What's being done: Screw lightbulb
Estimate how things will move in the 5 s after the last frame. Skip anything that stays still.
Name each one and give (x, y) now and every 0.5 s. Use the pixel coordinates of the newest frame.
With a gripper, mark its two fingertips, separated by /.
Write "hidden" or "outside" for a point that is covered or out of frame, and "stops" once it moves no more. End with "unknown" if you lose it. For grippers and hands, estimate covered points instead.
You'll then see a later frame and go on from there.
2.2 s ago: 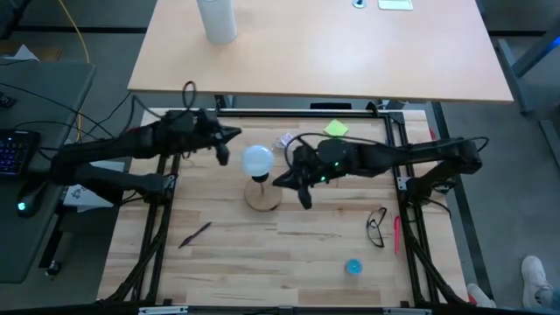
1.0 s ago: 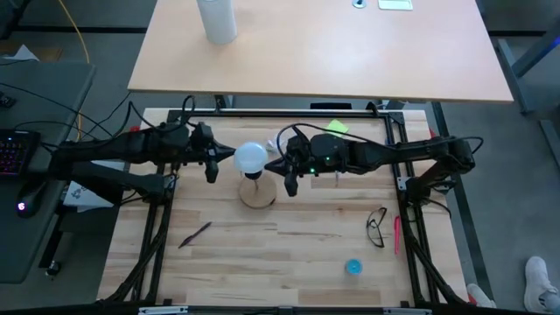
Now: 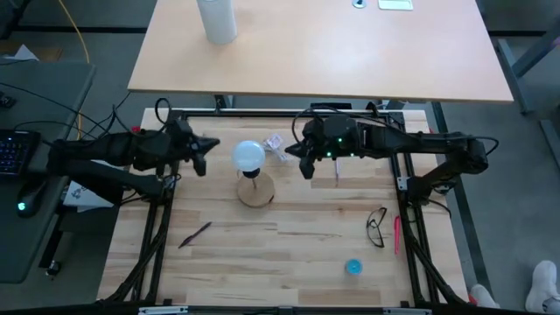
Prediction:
robot's left gripper: (219, 142)/(219, 142) (237, 132)/(237, 132) (241, 140)/(241, 140) (241, 144)/(241, 144) (232, 146)/(232, 146) (231, 152)/(231, 152) (231, 158)/(231, 158) (230, 167)/(230, 167) (223, 171)/(223, 171) (231, 173)/(232, 175) (229, 158)/(236, 170)
robot's right gripper: (286, 150)/(286, 150) (263, 174)/(263, 174) (253, 175)/(253, 175) (254, 166)/(254, 166) (256, 160)/(256, 160) (264, 145)/(264, 145) (265, 142)/(265, 142) (266, 138)/(266, 138) (270, 133)/(270, 133) (292, 124)/(292, 124) (300, 120)/(301, 118)

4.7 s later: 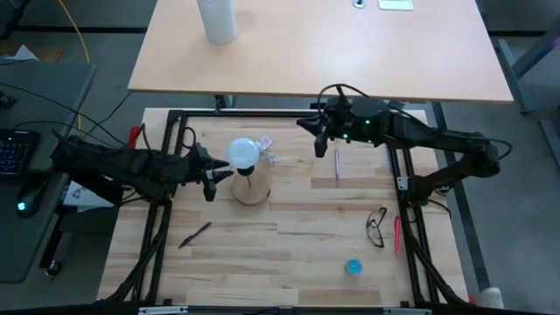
robot's left gripper: (230, 165)/(233, 172) (232, 154)/(240, 167) (243, 153)/(251, 168) (247, 146)/(252, 154) (249, 148)/(255, 158) (252, 152)/(258, 165) (253, 160)/(258, 176) (241, 157)/(247, 174) (222, 147)/(224, 151) (236, 129)/(236, 129) (249, 136)/(249, 136)
robot's right gripper: (298, 121)/(298, 121) (299, 120)/(302, 116) (299, 119)/(302, 114) (299, 119)/(302, 114) (299, 120)/(302, 115) (299, 121)/(302, 115) (300, 121)/(303, 116) (300, 121)/(303, 116) (300, 143)/(300, 142) (265, 180)/(265, 180) (258, 176)/(258, 176)

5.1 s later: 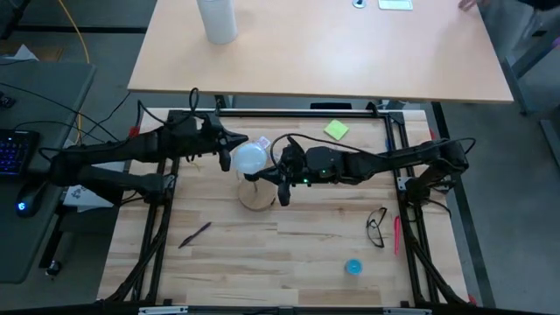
white globe light bulb: (249, 159) (249, 157) (254, 153) (259, 150) stops
bundled power cord with white tag: (263, 150) (263, 150) (251, 155) (239, 161) stops
robot's left gripper: (247, 138)/(247, 138) (243, 146)/(243, 146) (238, 158)/(238, 158) (236, 163)/(236, 163) (235, 121)/(235, 121) (253, 130)/(253, 130) (244, 143)/(244, 143) (236, 152)/(236, 152) (228, 130)/(228, 130) (251, 128)/(251, 128) (255, 133)/(255, 133)
robot's right gripper: (258, 173)/(258, 173) (261, 163)/(261, 163) (268, 146)/(268, 146) (283, 133)/(283, 133) (277, 158)/(277, 158) (266, 161)/(266, 161) (268, 154)/(268, 154) (275, 140)/(275, 140) (287, 143)/(287, 143) (270, 160)/(270, 160) (268, 154)/(268, 154)

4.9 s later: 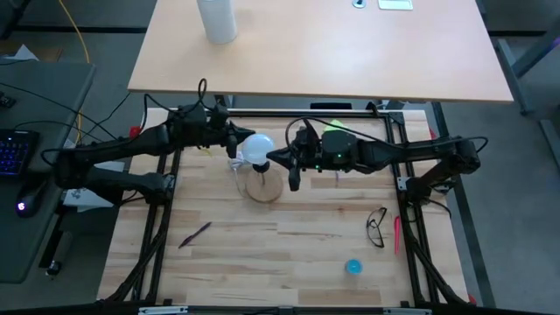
white globe light bulb: (258, 150) (257, 150) (257, 150) (258, 149) (262, 143) (262, 146) (261, 155) (262, 156) (263, 157) (272, 147) (273, 156)
lamp stand with round wooden base: (263, 183) (263, 183) (263, 183) (263, 183) (265, 181) (266, 183) (266, 186) (266, 187) (266, 187) (275, 188) (275, 190)
bundled power cord with white tag: (237, 162) (237, 162) (237, 162) (237, 162) (236, 165) (235, 168) (235, 170) (235, 170) (235, 170) (238, 204) (238, 204)
robot's left gripper: (255, 133)/(255, 133) (252, 130)/(252, 130) (245, 135)/(245, 135) (249, 142)/(249, 142) (248, 156)/(248, 156) (245, 166)/(245, 166) (234, 127)/(234, 127) (253, 139)/(253, 139) (253, 149)/(253, 149) (250, 168)/(250, 168) (248, 169)/(248, 169)
robot's right gripper: (268, 155)/(268, 155) (267, 151)/(267, 151) (266, 152)/(266, 152) (267, 150)/(267, 150) (272, 138)/(272, 138) (274, 125)/(274, 125) (272, 147)/(272, 147) (274, 155)/(274, 155) (273, 150)/(273, 150) (276, 130)/(276, 130) (279, 124)/(279, 124)

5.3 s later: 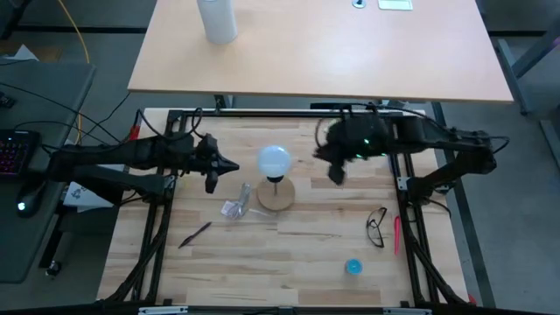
robot's left gripper: (239, 168)/(239, 168) (254, 167)/(254, 167) (264, 168)/(264, 168) (268, 169)/(268, 169) (266, 163)/(266, 163) (256, 147)/(256, 147) (238, 130)/(238, 130) (245, 173)/(245, 173) (251, 172)/(251, 172) (244, 127)/(244, 127) (268, 133)/(268, 133)
robot's right gripper: (311, 153)/(312, 150) (285, 176)/(291, 166) (270, 172)/(276, 160) (268, 166)/(272, 158) (270, 170)/(274, 160) (276, 173)/(282, 162) (313, 155)/(316, 150) (294, 144)/(294, 144) (298, 151)/(298, 151) (285, 183)/(285, 183) (275, 180)/(275, 180)

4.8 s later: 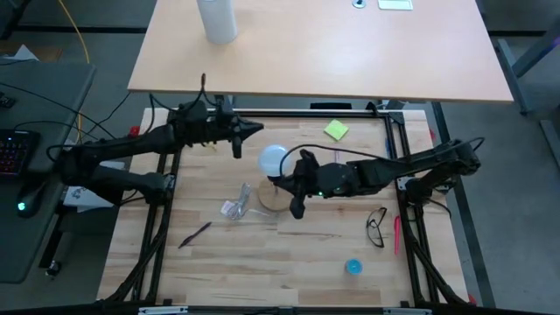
robot's left gripper: (262, 126)/(262, 126) (271, 143)/(271, 143) (266, 150)/(266, 150) (258, 160)/(258, 160) (247, 171)/(247, 171) (237, 156)/(237, 156) stops
robot's right gripper: (275, 182)/(275, 182) (276, 177)/(276, 177) (286, 173)/(286, 173) (293, 165)/(293, 165) (302, 162)/(302, 162) (322, 157)/(323, 155) (289, 168)/(293, 157) (279, 174)/(282, 160) (273, 172)/(276, 158) (266, 171)/(268, 158) (264, 169)/(266, 156)

